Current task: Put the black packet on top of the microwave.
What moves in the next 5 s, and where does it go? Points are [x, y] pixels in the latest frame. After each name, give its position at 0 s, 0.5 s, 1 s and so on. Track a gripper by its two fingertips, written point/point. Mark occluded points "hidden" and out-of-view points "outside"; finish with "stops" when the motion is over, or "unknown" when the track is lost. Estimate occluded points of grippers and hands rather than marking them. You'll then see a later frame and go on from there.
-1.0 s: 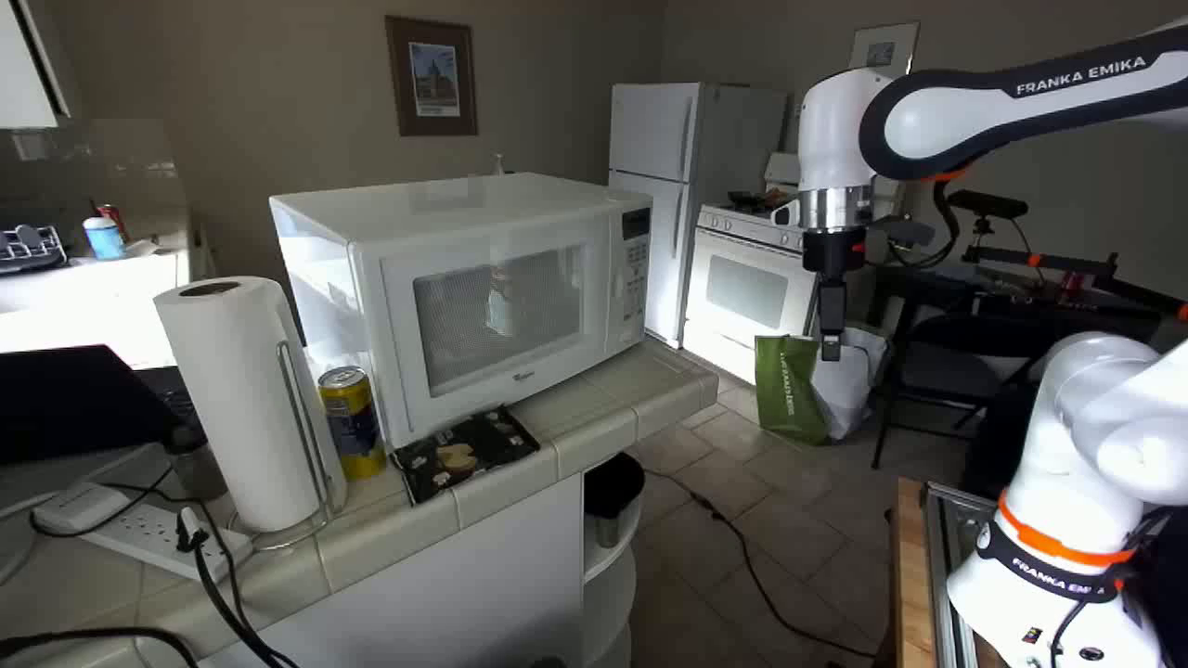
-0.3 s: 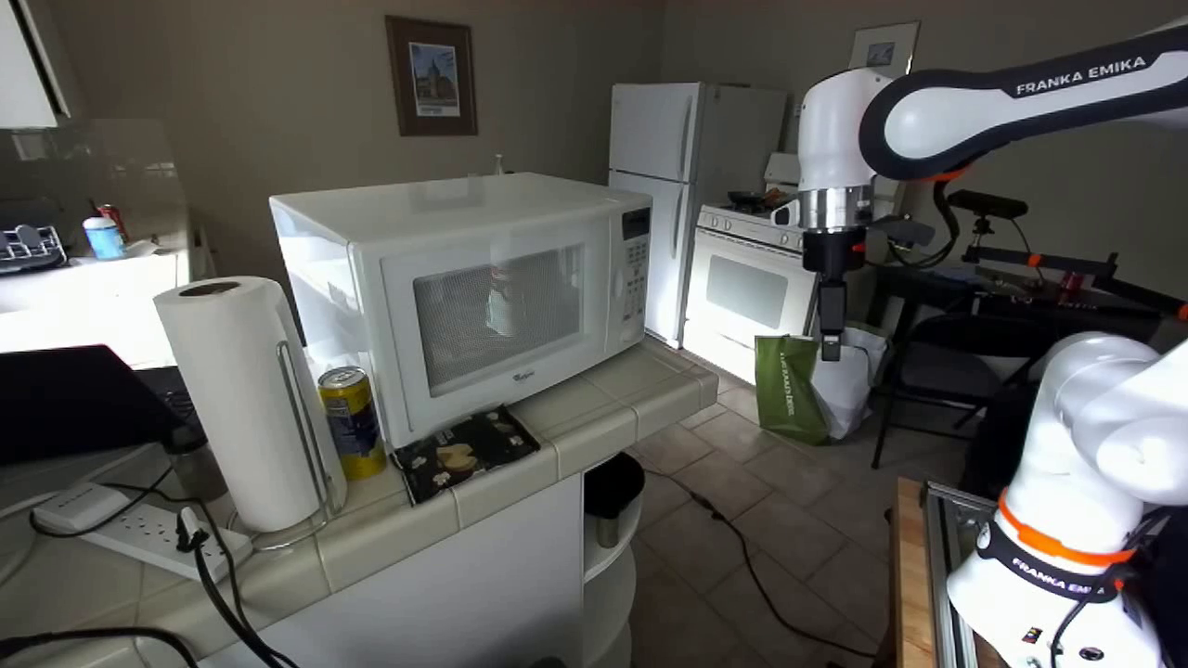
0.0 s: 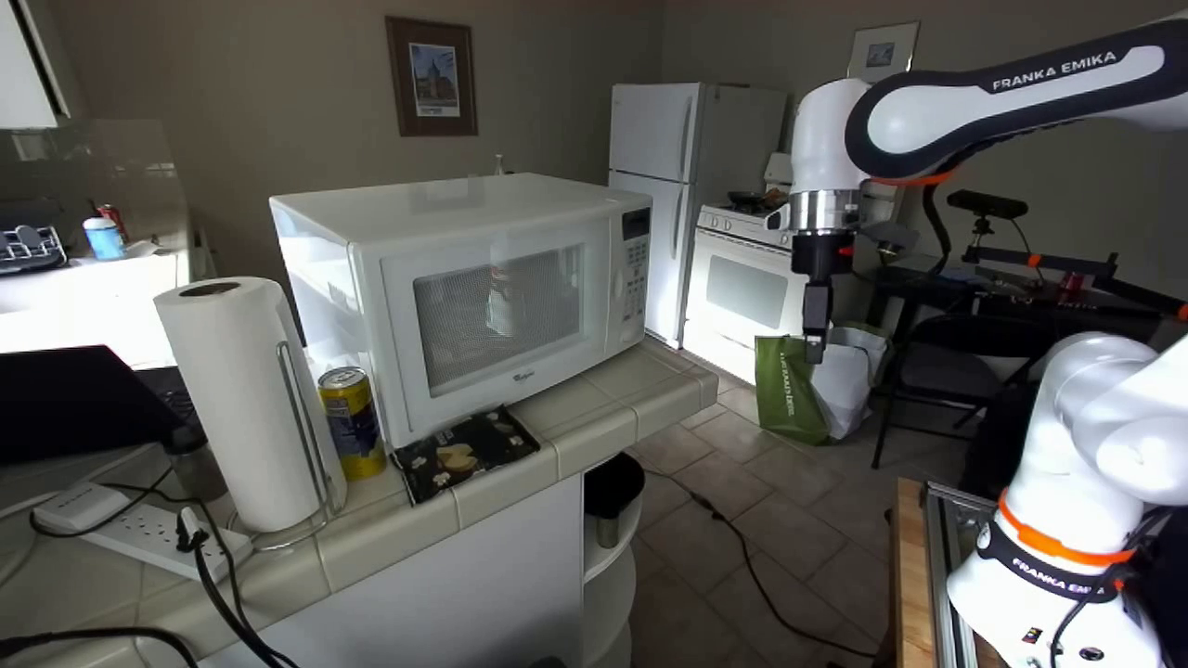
black snack packet: [464, 453] [464, 453] [464, 453] [464, 453] [464, 453] [464, 453] [464, 453] [491, 420] [518, 386] [544, 334] [562, 201]
gripper: [817, 350]/[815, 363] [750, 359]/[737, 357] [662, 373]/[636, 363] [598, 399]/[560, 384] [563, 416]/[524, 402] [540, 437]/[513, 429] [523, 440]/[518, 439] [520, 428]/[519, 428] [545, 383]/[545, 382] [579, 282]/[579, 282] [602, 145]/[602, 144]

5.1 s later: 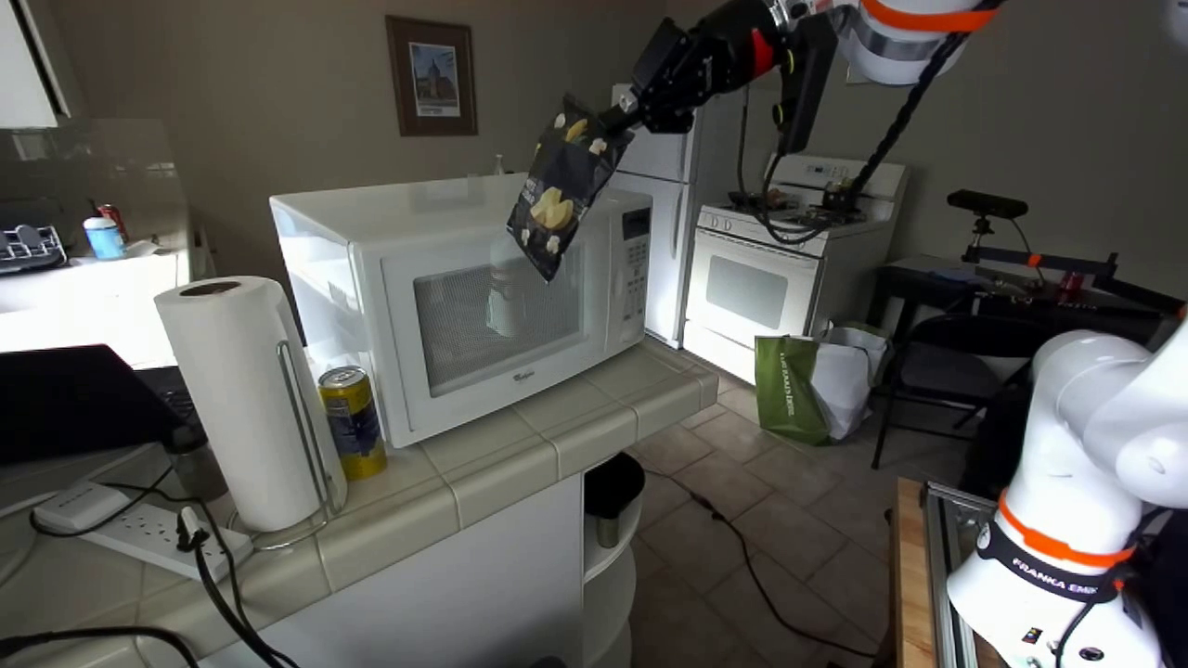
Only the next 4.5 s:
black snack packet: [564, 184] [576, 130] [572, 126] [555, 106] [500, 120] [488, 141] [496, 161] [503, 182] stops
gripper: [604, 132]/[603, 131] [606, 72]/[606, 71] [597, 72]/[596, 71] [581, 54]/[581, 54] [515, 57]/[515, 56] [495, 111]/[495, 111] [537, 134]/[532, 131] [585, 141]/[559, 141] [635, 151]/[603, 157] unknown

